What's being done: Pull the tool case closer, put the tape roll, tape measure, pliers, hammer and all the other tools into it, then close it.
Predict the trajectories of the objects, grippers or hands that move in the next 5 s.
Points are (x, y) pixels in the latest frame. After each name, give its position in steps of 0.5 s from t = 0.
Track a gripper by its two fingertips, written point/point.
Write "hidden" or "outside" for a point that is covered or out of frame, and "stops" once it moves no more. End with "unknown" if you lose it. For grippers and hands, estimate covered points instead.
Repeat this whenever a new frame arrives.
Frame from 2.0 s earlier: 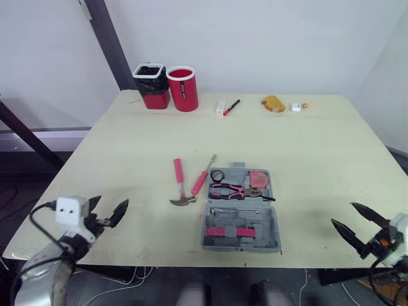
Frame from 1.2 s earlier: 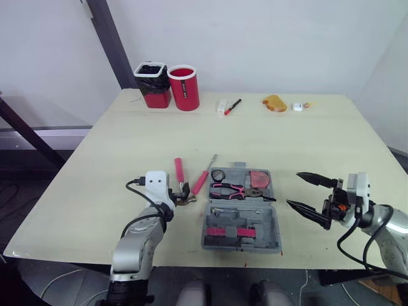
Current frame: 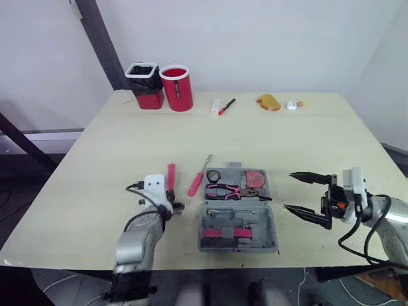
pink-handled claw hammer: (170, 191) (163, 222) (163, 222) (163, 222) (163, 222) (163, 222) (164, 221) (154, 219) (137, 210) (137, 207) (147, 210)
left gripper: (168, 191)/(173, 191) (161, 220)/(166, 221) (147, 218)/(173, 219) (166, 191)/(164, 216) (161, 202)/(172, 215) (156, 220)/(178, 226) (160, 231)/(172, 233) (154, 234)/(160, 233) (154, 218)/(155, 220) (157, 205)/(157, 208) (157, 200)/(160, 202)
right gripper: (289, 174)/(284, 205) (280, 190)/(282, 225) (282, 192)/(282, 227) (280, 188)/(279, 222) (281, 185)/(278, 218) (281, 183)/(277, 216) (281, 182)/(277, 215) (280, 184)/(278, 219) (278, 187)/(281, 223) (278, 187)/(280, 222) (278, 185)/(278, 219)

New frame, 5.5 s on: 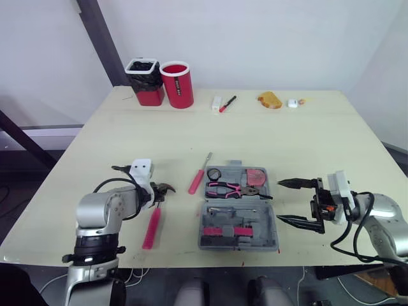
pink-handled claw hammer: (156, 212) (156, 212) (156, 212) (155, 213) (158, 209) (185, 194) (225, 197) (231, 204) (236, 211) (240, 217) (240, 220)
left gripper: (156, 194)/(163, 196) (154, 194)/(174, 196) (156, 192)/(173, 192) (157, 192)/(168, 193) (166, 189)/(171, 191) (207, 178)/(209, 182) (252, 192)/(251, 197) (256, 202)/(255, 206) (261, 211)/(260, 216) (265, 219)/(263, 223) (265, 219)/(263, 224)
right gripper: (277, 182)/(276, 215) (278, 179)/(275, 211) (278, 178)/(275, 209) (278, 178)/(275, 209) (278, 178)/(275, 210) (284, 181)/(281, 213) (300, 185)/(297, 215) (303, 189)/(300, 219) (306, 192)/(303, 224) stops

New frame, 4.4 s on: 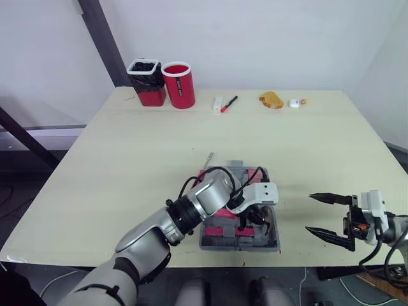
left gripper: (265, 219)/(263, 223) (265, 219)/(263, 224) (268, 209)/(267, 213) (265, 203)/(265, 206) (257, 204)/(256, 208) (248, 206)/(248, 209) (218, 185)/(220, 189) (161, 187)/(175, 193) (144, 192)/(164, 201) (160, 185)/(179, 193) (175, 177)/(193, 185)
right gripper: (309, 195)/(305, 227) (308, 195)/(303, 226) (307, 194)/(302, 224) (305, 193)/(300, 223) (302, 191)/(298, 222) (300, 190)/(295, 220) (307, 187)/(298, 211) (330, 195)/(315, 213) (333, 199)/(319, 218) (321, 194)/(308, 217) (308, 188)/(297, 216)

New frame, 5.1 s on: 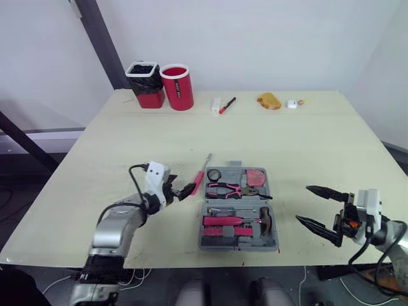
pink-handled screwdriver: (203, 177) (201, 175) (199, 174) (192, 178) (163, 201) (166, 214) (167, 216) (169, 212) (172, 202) (175, 192) (225, 210)
left gripper: (178, 175)/(196, 184) (185, 173)/(199, 179) (192, 170)/(201, 174) (192, 172)/(198, 175) (163, 194)/(170, 196) (164, 206)/(172, 208) (162, 210)/(177, 212) (161, 208)/(182, 211) (167, 199)/(181, 203) (173, 189)/(180, 196) (221, 204)/(223, 215)
right gripper: (305, 187)/(295, 215) (299, 181)/(289, 210) (293, 174)/(283, 204) (285, 170)/(277, 201) (272, 175)/(266, 208) (267, 180)/(265, 215) (265, 180)/(265, 216) (266, 179)/(266, 215) (270, 180)/(270, 215) (273, 180)/(273, 215) (290, 194)/(294, 229)

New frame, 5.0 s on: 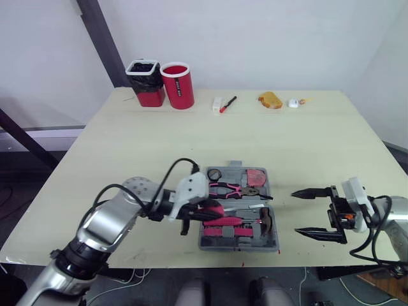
pink-handled screwdriver: (225, 210) (228, 233) (237, 240) stops
left gripper: (221, 204)/(223, 215) (227, 226)/(229, 239) (237, 233)/(238, 245) (239, 235)/(241, 244) (242, 237)/(244, 242) (239, 228)/(239, 232) (239, 237)/(239, 242) (228, 227)/(228, 231) (200, 194)/(201, 196) (145, 207)/(160, 215) (139, 202)/(157, 212)
right gripper: (290, 194)/(294, 229) (296, 196)/(300, 232) (298, 198)/(302, 233) (298, 197)/(302, 232) (298, 196)/(301, 231) (298, 195)/(299, 229) (298, 196)/(299, 230) (302, 194)/(299, 226) (313, 186)/(302, 211) (343, 211)/(325, 230) (341, 214)/(324, 232)

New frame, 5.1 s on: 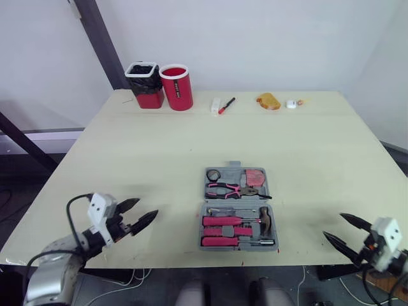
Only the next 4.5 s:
pink-handled claw hammer: (239, 221) (239, 221) (239, 221) (239, 221) (239, 221) (239, 222) (241, 227) (240, 230) (240, 232) (240, 233)
pink-handled screwdriver: (235, 242) (235, 242) (235, 242) (235, 242) (235, 242) (236, 244) (238, 250) (237, 253) (236, 255) (236, 257)
grey tool case: (240, 210) (240, 210) (240, 210) (240, 210) (240, 210) (240, 211) (240, 215) (239, 217) (239, 219) (239, 221)
left gripper: (140, 199)/(159, 210) (177, 193)/(182, 198) (202, 202)/(202, 204) (206, 201)/(206, 203) (208, 201)/(208, 203) (209, 202)/(209, 204) (210, 207)/(210, 209) (209, 208)/(209, 210) (208, 210)/(208, 212) (199, 206)/(200, 207)
right gripper: (339, 214)/(323, 231) (295, 195)/(288, 206) (270, 204)/(270, 206) (266, 202)/(266, 204) (266, 202)/(266, 204) (266, 203)/(266, 205) (268, 206)/(268, 208) (271, 209)/(271, 211) (273, 211)/(273, 213) (280, 203)/(278, 208)

